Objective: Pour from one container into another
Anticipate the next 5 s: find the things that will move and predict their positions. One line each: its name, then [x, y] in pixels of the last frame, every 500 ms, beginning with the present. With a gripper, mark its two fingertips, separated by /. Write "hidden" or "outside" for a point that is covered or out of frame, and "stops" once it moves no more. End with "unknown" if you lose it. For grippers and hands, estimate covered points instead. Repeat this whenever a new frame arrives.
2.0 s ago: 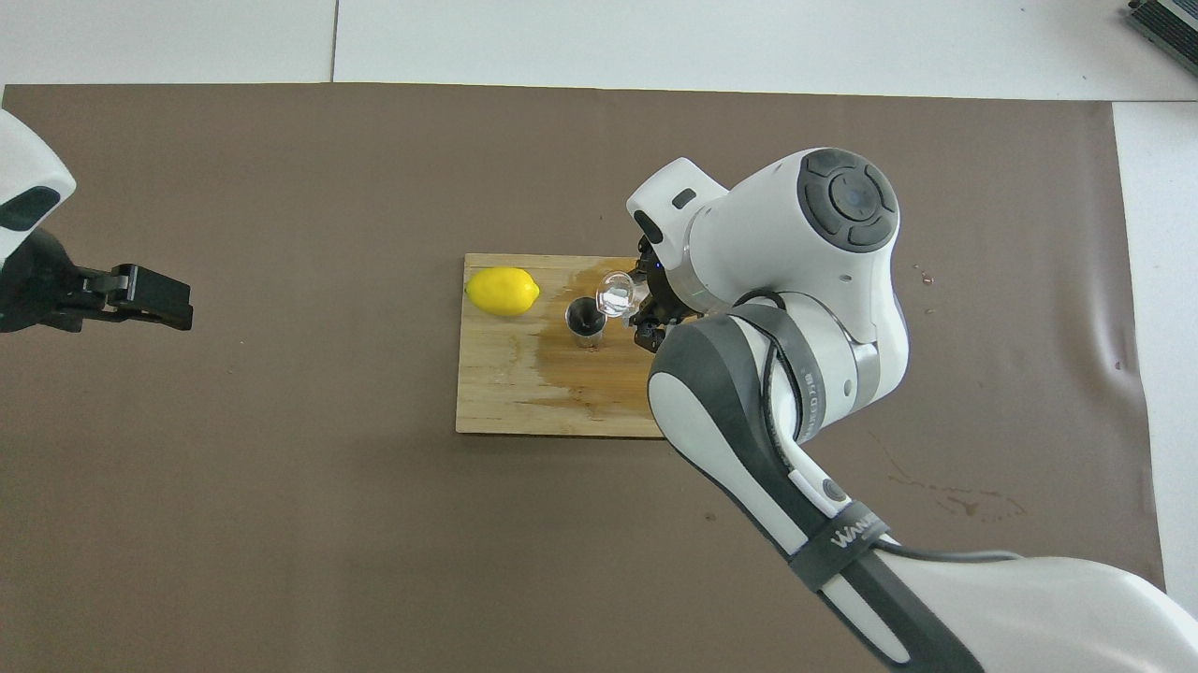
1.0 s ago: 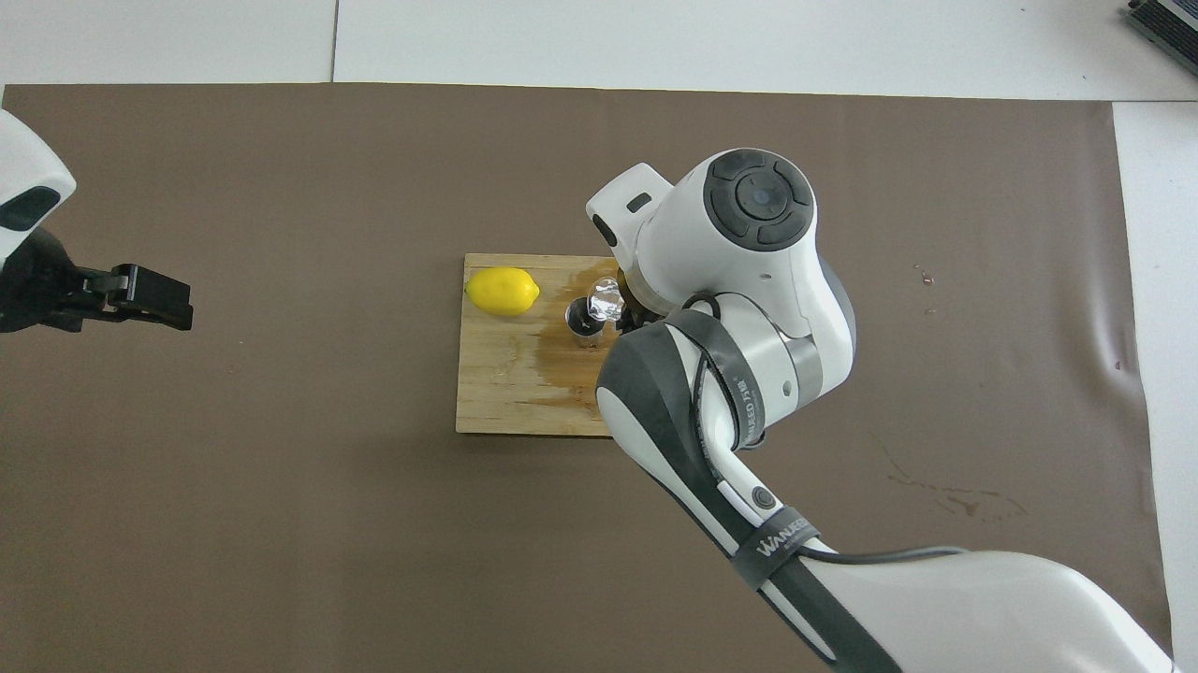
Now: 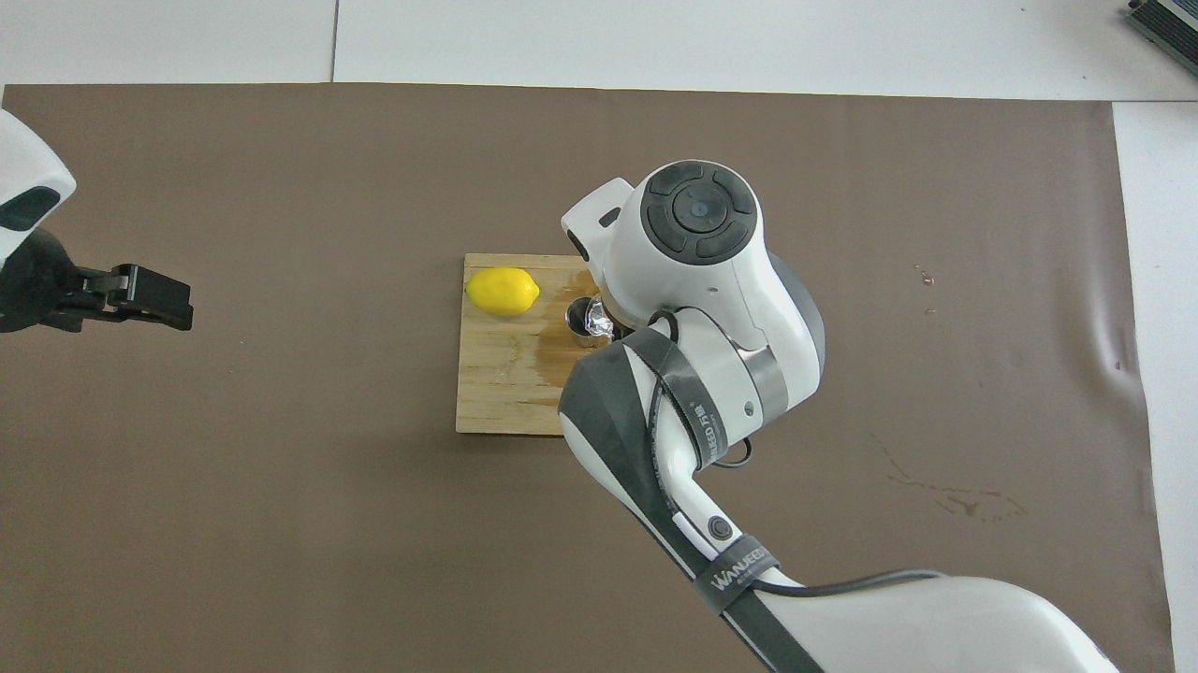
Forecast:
robot's right gripper: [625, 300]/[620, 338] [627, 297]/[623, 336] [624, 297]/[619, 335] [621, 296]/[615, 334] [622, 294]/[615, 332] [624, 293]/[616, 331] [625, 292]/[618, 331] [625, 294]/[617, 332] [626, 294]/[618, 332] [631, 291]/[623, 329] [635, 270]/[623, 308]

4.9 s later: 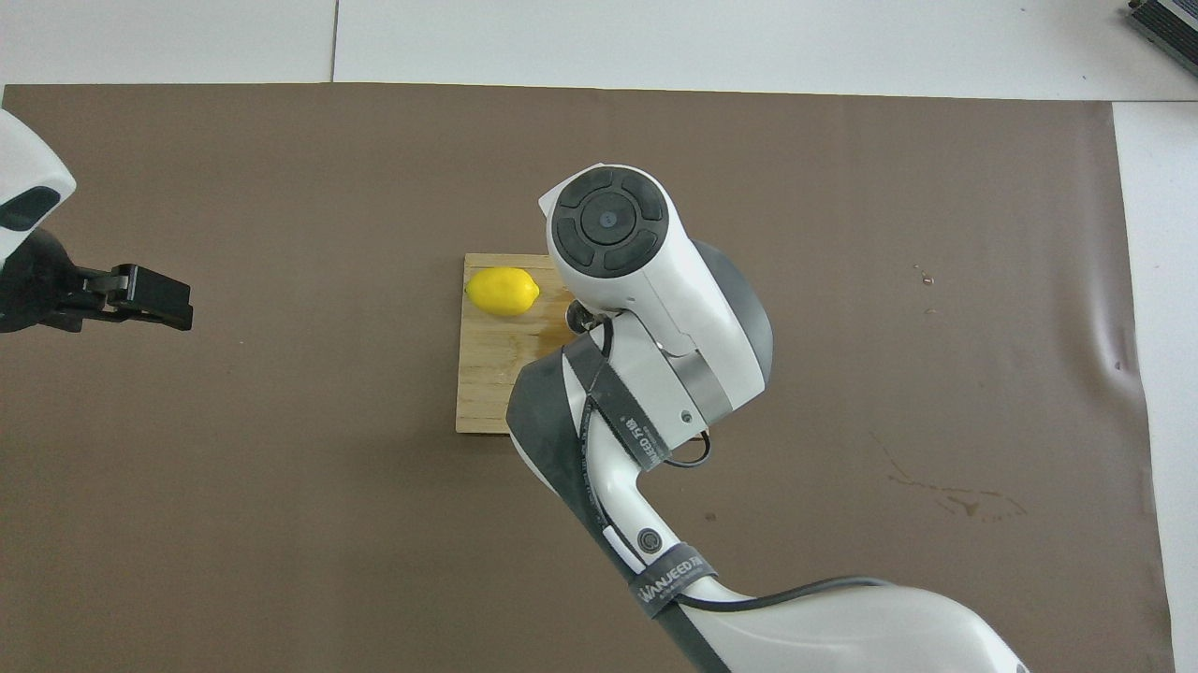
small clear glass: hidden [666, 228] [822, 190] [943, 260] [982, 306] [963, 310] [953, 320] [953, 331] [947, 323] stops
robot's right gripper: [634, 277]/[623, 316] [688, 214]/[672, 253] [831, 180]/[819, 217] [952, 253]/[944, 288] [984, 297]/[976, 329] [955, 296]/[946, 325] [943, 305]/[939, 337] [947, 313]/[945, 346] [941, 305]/[939, 340] [962, 265]/[953, 328] [1010, 214]/[977, 267]

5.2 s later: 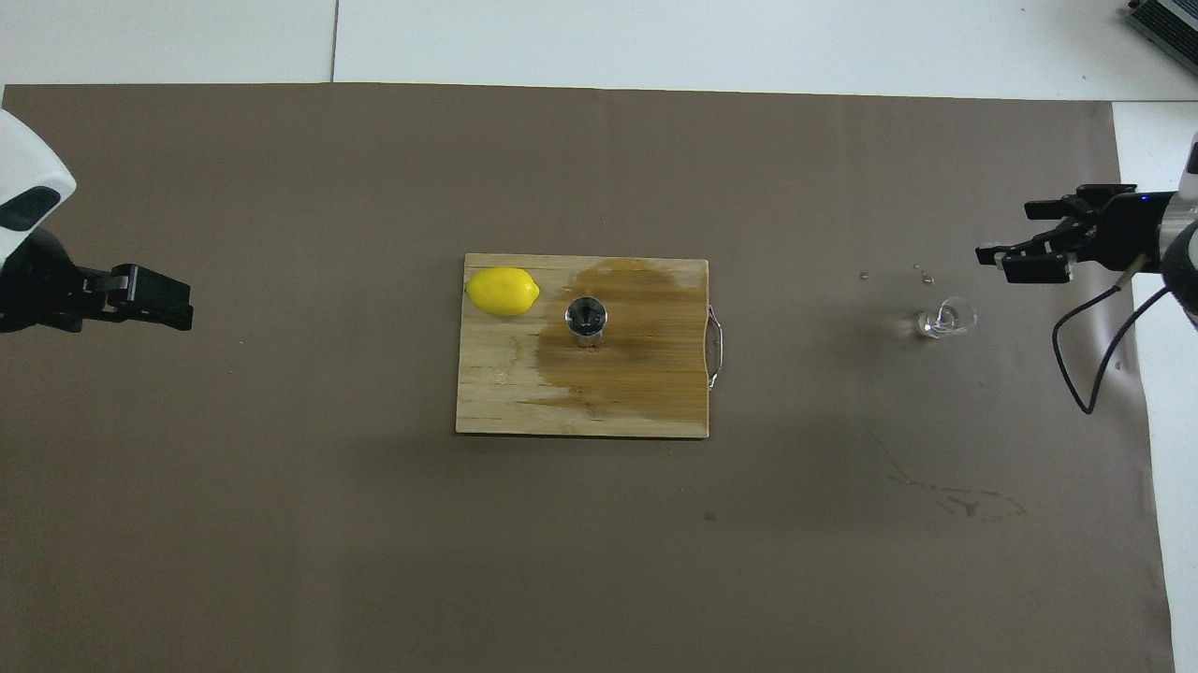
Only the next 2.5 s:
robot's right gripper: [1025, 210]/[978, 252] [1094, 230]/[1013, 248] [1189, 288]/[1091, 280] outside/[1143, 316] [1195, 326]/[1092, 321] [1177, 324]/[1072, 321]

